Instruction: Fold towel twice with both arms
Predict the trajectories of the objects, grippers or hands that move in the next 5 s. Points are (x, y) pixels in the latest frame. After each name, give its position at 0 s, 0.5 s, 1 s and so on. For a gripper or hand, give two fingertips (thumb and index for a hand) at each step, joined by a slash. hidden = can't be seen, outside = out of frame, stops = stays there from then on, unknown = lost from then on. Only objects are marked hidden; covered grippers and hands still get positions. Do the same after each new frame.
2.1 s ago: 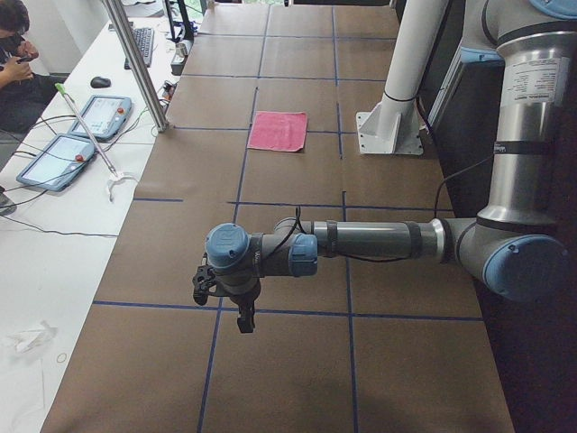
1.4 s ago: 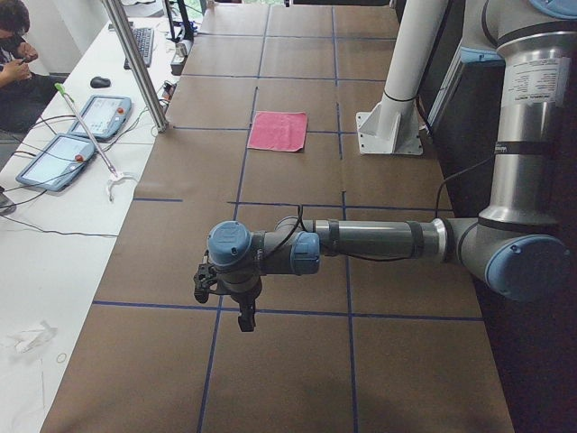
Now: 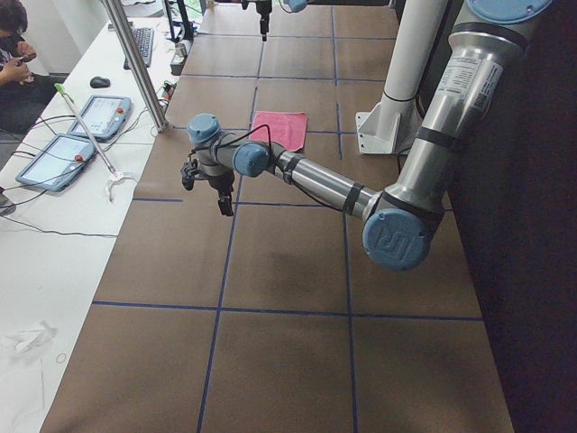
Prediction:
robot's left gripper: (231, 219)/(231, 196) (253, 176)/(249, 158) (282, 157)/(274, 143) (300, 151)/(290, 138) (306, 149)/(295, 136) (306, 150)/(295, 138) (306, 151)/(295, 138) (306, 152)/(296, 140) (304, 156)/(295, 143) (304, 156)/(296, 145) (305, 154)/(299, 146)
robot's right gripper: (266, 41)/(268, 33) (277, 65)/(282, 57) (296, 91)/(302, 82) (303, 106)/(309, 95) (300, 113)/(307, 101) (295, 116)/(303, 106) stops

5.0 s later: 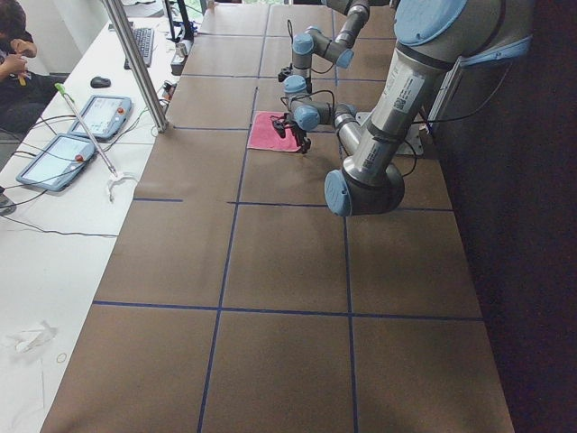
seated person's left hand: (21, 57)/(27, 62) (24, 57)/(31, 63) (25, 55)/(31, 59) (17, 47)/(18, 46) (11, 40)/(7, 34) (11, 40)/(7, 34) (12, 46)/(14, 46) (14, 54)/(22, 60) stops
seated person's right hand: (23, 51)/(19, 55) (27, 56)/(27, 60) (32, 59)/(35, 64) (37, 59)/(43, 62) (40, 59)/(49, 62) stops
robot's left gripper: (305, 154)/(299, 146) (304, 152)/(301, 149) (303, 150)/(302, 149) (303, 148)/(302, 148) (302, 148)/(302, 148) (302, 148)/(302, 148) (302, 148)/(302, 148) (302, 148)/(302, 148) (302, 148)/(301, 147) (298, 145)/(298, 145) (292, 140)/(292, 140)

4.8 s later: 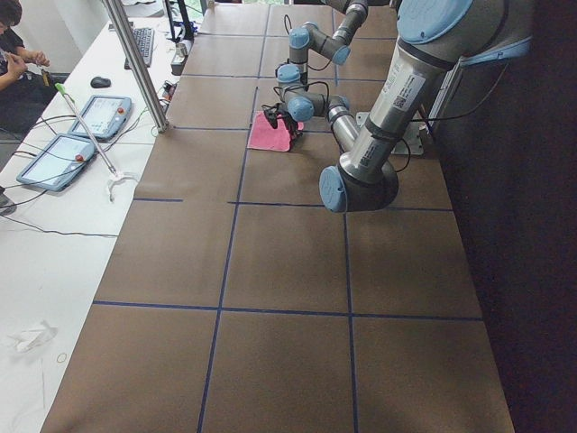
seated person's left hand: (14, 55)/(22, 60) (18, 52)/(26, 52) (20, 42)/(25, 38) (17, 37)/(19, 31) (14, 41)/(16, 37) (12, 48)/(17, 47) (13, 53)/(19, 55) (16, 56)/(23, 60) (20, 60)/(27, 66) stops
seated person's right hand: (40, 60)/(49, 63) (40, 60)/(49, 64) (40, 60)/(49, 64) (40, 60)/(49, 63) (39, 60)/(49, 62) (39, 60)/(48, 62) (37, 59)/(44, 62) (34, 58)/(36, 62) (30, 57)/(29, 62) (28, 56)/(23, 61) (27, 55)/(23, 60)
robot's left gripper: (294, 142)/(294, 141) (289, 139)/(289, 138) (289, 134)/(289, 134) (292, 133)/(292, 133) (294, 132)/(294, 132) (296, 130)/(296, 130) (293, 130)/(293, 130) (284, 130)/(284, 130) (276, 131)/(276, 131) (269, 135)/(268, 135) (260, 136)/(260, 135)
robot's right gripper: (300, 111)/(300, 111) (294, 108)/(294, 108) (296, 106)/(296, 106) (302, 104)/(302, 104) (304, 104)/(304, 104) (306, 104)/(306, 104) (298, 101)/(298, 101) (290, 99)/(290, 99) (284, 103)/(284, 103) (279, 106)/(279, 106) (275, 107)/(275, 107)

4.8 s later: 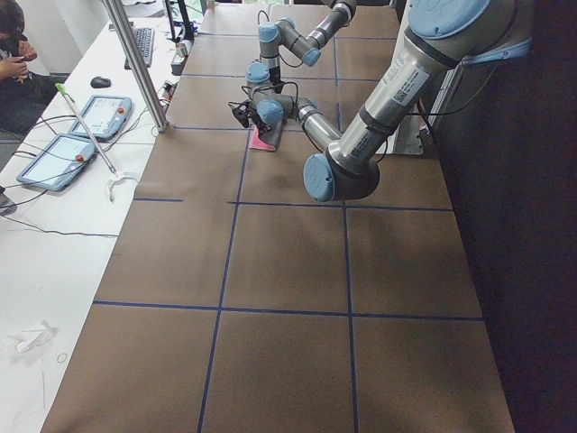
robot's left gripper: (262, 135)/(262, 135) (258, 137)/(258, 137) (255, 136)/(255, 136) (253, 137)/(253, 137) (256, 141)/(248, 131) (257, 147)/(246, 132) (266, 151)/(257, 135) (274, 153)/(267, 137) (273, 152)/(266, 138) stops
robot's right gripper: (276, 106)/(276, 106) (271, 108)/(271, 108) (268, 107)/(268, 107) (267, 107)/(268, 106) (261, 106)/(269, 101) (255, 99)/(267, 92) (256, 92)/(267, 84) (256, 90)/(267, 83) (257, 85)/(267, 77) (260, 72)/(268, 64) (260, 69)/(268, 61)

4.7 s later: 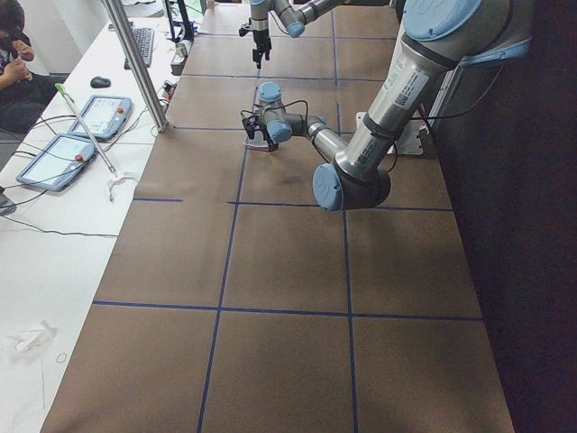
pink and grey towel: (263, 130) (263, 130) (263, 130) (263, 129) (264, 127) (264, 125) (264, 122) (264, 119) stops
seated person's right hand: (23, 53)/(21, 58) (22, 53)/(18, 57) (21, 52)/(16, 56) (21, 52)/(16, 56) (22, 53)/(17, 56) (22, 53)/(18, 57) (23, 53)/(18, 57) (23, 53)/(20, 58) (23, 53)/(20, 58) (24, 54)/(24, 58) (30, 56)/(34, 59)
robot's left gripper: (272, 152)/(266, 140) (271, 150)/(267, 142) (270, 148)/(268, 144) (269, 141)/(269, 141) (268, 124)/(268, 123) (268, 118)/(268, 118) (270, 112)/(270, 111) (269, 107)/(269, 107) (269, 106)/(269, 106) (270, 106)/(272, 102) (267, 100)/(273, 88)

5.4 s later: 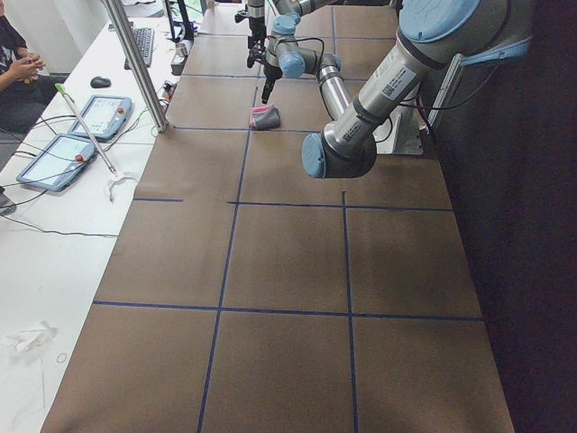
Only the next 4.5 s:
seated person's right hand: (33, 57)/(42, 60) (34, 54)/(45, 56) (36, 51)/(48, 52) (35, 52)/(44, 53) (34, 55)/(36, 58) (33, 58)/(29, 62) (34, 59)/(29, 63) (38, 61)/(37, 66) (42, 63)/(46, 69) (44, 65)/(51, 71)
standing person's left hand: outside outside outside outside outside (64, 32)/(64, 42) (97, 75)/(92, 83) (97, 72)/(95, 80) (97, 70)/(98, 77) (97, 69)/(100, 75)
robot's left gripper: (264, 104)/(270, 90) (253, 125)/(260, 109) (231, 172)/(241, 153) (219, 234)/(230, 209) (231, 292)/(240, 261) (261, 329)/(267, 296) (273, 344)/(276, 309) stops
robot's right gripper: (255, 58)/(263, 51) (252, 46)/(258, 38) (254, 25)/(257, 16) (267, 11)/(268, 2) (283, 6)/outside (295, 7)/outside stops

